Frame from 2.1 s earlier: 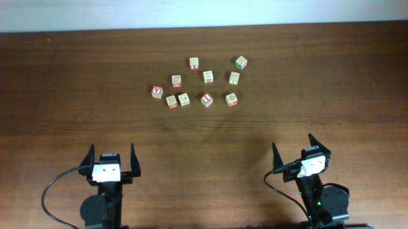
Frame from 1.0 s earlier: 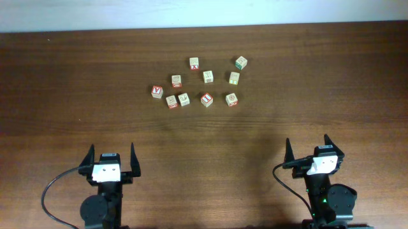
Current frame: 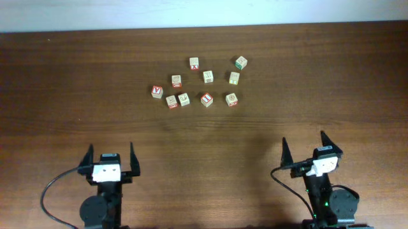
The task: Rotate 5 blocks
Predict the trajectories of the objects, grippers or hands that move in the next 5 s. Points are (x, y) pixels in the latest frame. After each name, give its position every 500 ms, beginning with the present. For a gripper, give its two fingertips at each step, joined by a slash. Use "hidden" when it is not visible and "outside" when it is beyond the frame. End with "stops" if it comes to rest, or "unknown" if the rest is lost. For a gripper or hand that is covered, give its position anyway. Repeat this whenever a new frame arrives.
wooden block with round picture and red side: (231, 100) (231, 100) (231, 100) (231, 100) (234, 102) (239, 107) (244, 111) (245, 120) (242, 125) stops
robot's left gripper: (92, 145)/(129, 144) (101, 132)/(137, 134) (109, 69)/(142, 74) (120, 61)/(151, 65) stops
robot's right gripper: (285, 138)/(320, 132) (269, 142)/(300, 122) (265, 103)/(291, 86) (230, 91)/(253, 77) (227, 90)/(242, 85) (230, 99)/(239, 97) (242, 109)/(248, 108) (238, 125)/(248, 124) (219, 91)/(235, 87) (201, 100)/(214, 90) (212, 104)/(220, 102)

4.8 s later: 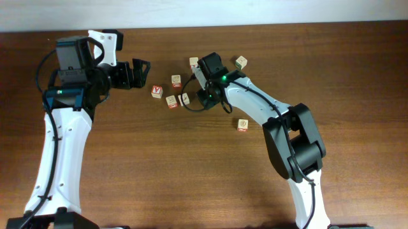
wooden block with red letter I: hidden (225, 114) (230, 120) (233, 123) stops
pale wooden picture block: (184, 99) (184, 99) (184, 99) (184, 99) (184, 99) hidden hidden (220, 122) stops
robot's right gripper: (204, 99)/(210, 95) (223, 112)/(231, 112) (227, 119)/(237, 120) (189, 85)/(205, 81) (176, 97)/(191, 90) (180, 100)/(188, 96) (212, 114)/(218, 114) (216, 121)/(225, 121) (197, 76)/(217, 74) (200, 74)/(218, 69) (206, 81)/(213, 79)

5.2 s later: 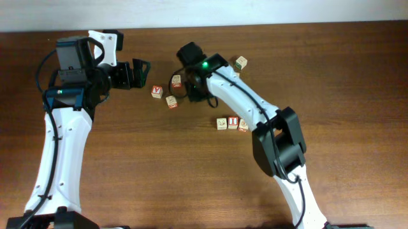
engraved wooden block with red side: (171, 102) (171, 102) (171, 102) (171, 102) (171, 102) hidden hidden hidden (198, 116) (201, 121) (203, 125)
robot's right gripper: (199, 96)/(205, 94) (207, 122)/(215, 122) (201, 119)/(220, 116) (167, 96)/(185, 88) (166, 99)/(177, 94) (179, 106)/(191, 103) (172, 98)/(182, 89) (177, 100)/(183, 95) (195, 115)/(201, 114) (198, 121)/(205, 120) (198, 124)/(207, 123)

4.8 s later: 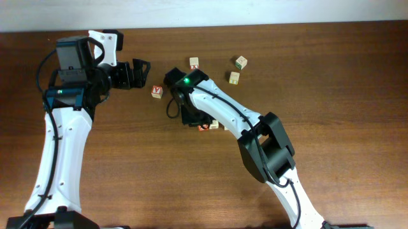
wooden block with round picture and red side: hidden hidden hidden hidden hidden (255, 127) (253, 126) (245, 125) hidden hidden (233, 123)
wooden block with red letter I: hidden hidden hidden hidden hidden (246, 123) (244, 123) (235, 122) (228, 122) (224, 122) (224, 122)
pale wooden picture block: (228, 124) (228, 124) hidden hidden (233, 124) (236, 124) (235, 124) (226, 123) (218, 122) (214, 122) (214, 122)
pale wooden engraved block: (214, 123) (215, 123) hidden hidden (224, 122) (226, 122) (225, 122) (217, 120) (210, 120) (205, 120) (205, 120)
engraved wooden block with red side: (203, 125) (203, 125) (203, 125) (204, 125) (212, 123) (217, 123) (216, 123) (207, 121) (200, 121) (196, 121) (196, 121)
robot's right gripper: (199, 124)/(206, 123) (196, 123)/(208, 120) (180, 124)/(184, 122) (191, 126)/(193, 125) (204, 119)/(206, 119) (223, 99)/(229, 97) (262, 123)/(267, 124) (243, 125)/(248, 125) (238, 135)/(243, 135) (233, 128)/(238, 129) (217, 124)/(223, 123)

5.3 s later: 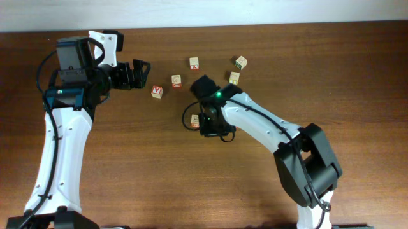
robot's right gripper: (211, 134)/(215, 133) (213, 130)/(217, 130) (213, 128)/(217, 127) (180, 115)/(185, 114) (186, 131)/(190, 129) (189, 127)/(193, 126) (187, 131)/(191, 129) (187, 128)/(191, 127) (180, 119)/(184, 117) (183, 116)/(188, 114) (201, 100)/(205, 99)

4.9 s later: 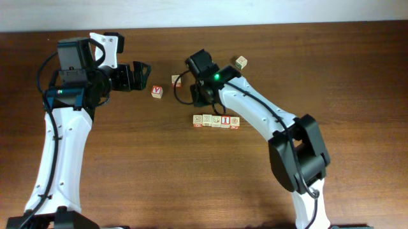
robot's left gripper: (121, 65)/(151, 68) (121, 65)/(151, 68) (121, 65)/(151, 68) (121, 65)/(151, 68) (121, 65)/(151, 68) (121, 65)/(151, 68) (121, 65)/(151, 68) (159, 77)/(176, 79) (176, 109)/(176, 109) (185, 115)/(185, 115) (191, 121)/(191, 121)
robot's right gripper: (202, 98)/(206, 97) (199, 111)/(203, 110) (200, 114)/(204, 113) (196, 110)/(203, 108) (192, 132)/(195, 131) (194, 131)/(196, 130) (243, 96)/(248, 96) (247, 120)/(250, 120) (242, 124)/(244, 124) stops

